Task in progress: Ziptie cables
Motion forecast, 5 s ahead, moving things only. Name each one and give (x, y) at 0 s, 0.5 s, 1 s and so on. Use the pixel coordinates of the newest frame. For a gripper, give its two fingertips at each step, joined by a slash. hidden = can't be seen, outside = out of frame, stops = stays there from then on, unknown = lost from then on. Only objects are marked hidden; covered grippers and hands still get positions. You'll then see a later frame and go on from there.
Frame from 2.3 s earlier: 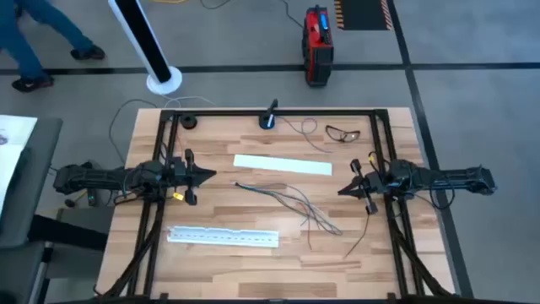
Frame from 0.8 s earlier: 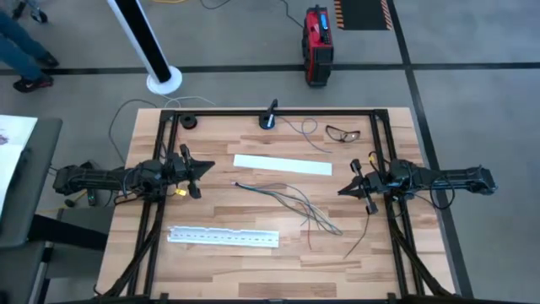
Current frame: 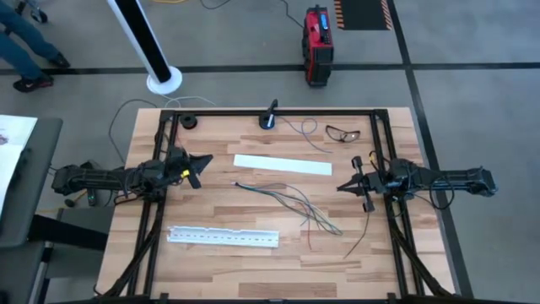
left gripper: (213, 156)/(213, 156) (210, 151)/(210, 151) (201, 144)/(201, 146) (245, 151)/(245, 153) (268, 158)/(267, 161) (258, 169)/(254, 173) (251, 181)/(244, 184) (251, 186)/(244, 188) stops
right gripper: (337, 188)/(337, 188) (344, 184)/(344, 184) (370, 144)/(370, 146) (362, 152)/(362, 153) (359, 157)/(359, 160) (362, 165)/(364, 169) (364, 175)/(366, 179) (364, 180)/(367, 184) (362, 192)/(367, 196) (363, 203)/(370, 206) (359, 211)/(366, 215)

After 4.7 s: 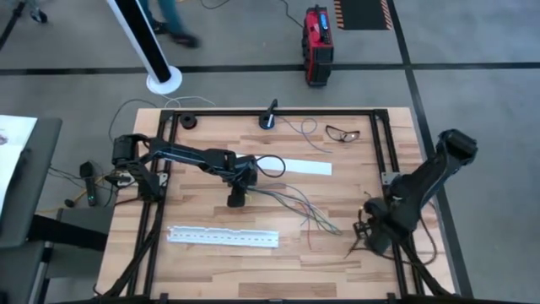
bundle of colored wires: (294, 205) (294, 205) (289, 204) (285, 202) (281, 200) (268, 194) (256, 187) (246, 182) stops
black zip tie: (364, 227) (364, 227) (347, 222) (328, 216) (310, 211) (301, 203) (292, 195) (285, 189) stops
left gripper: (248, 188)/(246, 188) (248, 188)/(246, 188) (246, 186)/(244, 186) (244, 183)/(242, 183) (241, 181)/(240, 181) (251, 173)/(250, 173) (261, 164)/(260, 166) (268, 158)/(268, 161) (269, 161)/(267, 164) (269, 164)/(266, 167) (260, 168)/(257, 171)
right gripper: (364, 206)/(371, 209) (355, 215)/(363, 219) (348, 208)/(354, 212) (340, 202)/(344, 205) (332, 195)/(335, 198) (332, 197)/(334, 201) (331, 200)/(334, 204) (330, 203)/(333, 207) (331, 206)/(334, 211) (331, 210)/(335, 215) (332, 213)/(336, 218)

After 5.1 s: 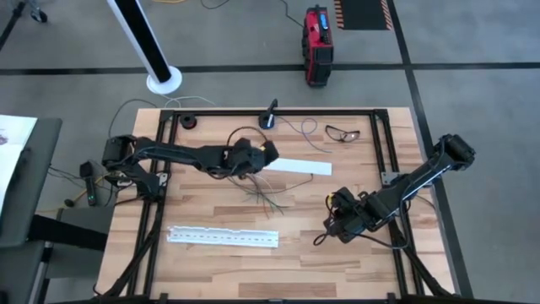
black zip tie: (285, 189) (285, 189) (285, 189) (285, 189) (285, 189) (285, 189) (285, 189) (285, 189) (279, 183) (276, 176) (276, 173)
left gripper: (256, 169)/(252, 172) (257, 210)/(253, 215) (264, 189)/(259, 193) (262, 187)/(255, 192) (261, 186)/(252, 191) (263, 187)/(253, 189) (261, 188)/(254, 190) (258, 189)/(256, 189) (254, 183)/(252, 184) (252, 179)/(250, 180) (251, 177)/(250, 178)
right gripper: (332, 213)/(336, 218) (332, 215)/(336, 220) (331, 214)/(335, 219) (329, 205)/(333, 210) (328, 199)/(331, 204) (329, 203)/(332, 209) (329, 203)/(332, 209) (329, 203)/(332, 209) (322, 191)/(325, 196) (306, 165)/(309, 170) (296, 153)/(299, 158)

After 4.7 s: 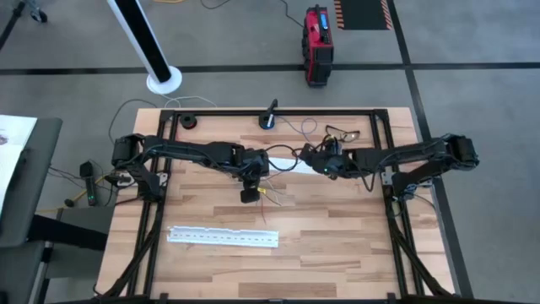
black zip tie: (276, 174) (275, 173) (275, 172) (275, 171) (275, 171) (276, 170) (276, 170) (276, 170) (284, 176) (287, 181) (273, 176)
left gripper: (251, 177)/(250, 178) (251, 177)/(250, 178) (251, 177)/(250, 178) (252, 177)/(250, 178) (252, 177)/(251, 177) (253, 177)/(252, 177) (254, 177)/(252, 177) (254, 177)/(252, 177) (260, 177)/(255, 179) (264, 169)/(261, 177) (257, 169)/(255, 181)
right gripper: (298, 153)/(300, 158) (294, 153)/(297, 158) (291, 153)/(294, 159) (292, 151)/(295, 157) (293, 149)/(295, 155) (293, 147)/(295, 151) (293, 148)/(294, 151) (293, 148)/(294, 150) (295, 153)/(297, 155) (291, 154)/(293, 155) (279, 144)/(279, 145)

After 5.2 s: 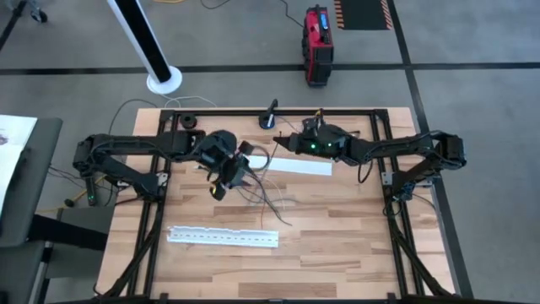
black zip tie: (265, 173) (267, 182) (269, 185) (272, 188) (271, 188) (270, 186) (270, 186) (270, 186) (269, 185) (271, 177) (273, 164)
left gripper: (252, 172)/(250, 186) (262, 170)/(256, 177) (263, 183)/(259, 190) (267, 186)/(263, 193) (269, 193)/(265, 198) (269, 199)/(266, 203) (270, 202)/(268, 206) (273, 203)/(272, 206) (270, 207)/(270, 209) (270, 195)/(270, 196) (271, 172)/(271, 173)
right gripper: (273, 139)/(273, 139) (270, 145)/(270, 146) (269, 148)/(269, 149) (269, 150)/(269, 151) (270, 149)/(270, 150) (269, 147)/(269, 148) (269, 148)/(269, 148) (269, 147)/(269, 148) (269, 147)/(269, 148) (271, 145)/(271, 146) (274, 142)/(274, 143)

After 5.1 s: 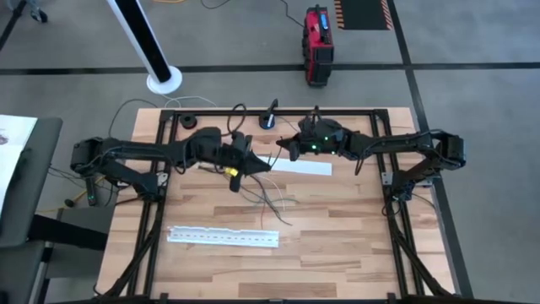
black zip tie: (273, 161) (271, 144) stops
left gripper: (272, 167)/(271, 169) (272, 155)/(271, 157) (271, 154)/(270, 155) (271, 156)/(270, 158) (271, 155)/(270, 157) (270, 154)/(269, 156) (270, 154)/(269, 155) (272, 154)/(271, 155) (274, 154)/(273, 155) (274, 153)/(274, 154) (273, 149)/(272, 151)
right gripper: (275, 142)/(275, 143) (272, 117)/(272, 119) (265, 123)/(265, 125) (263, 128)/(263, 130) stops

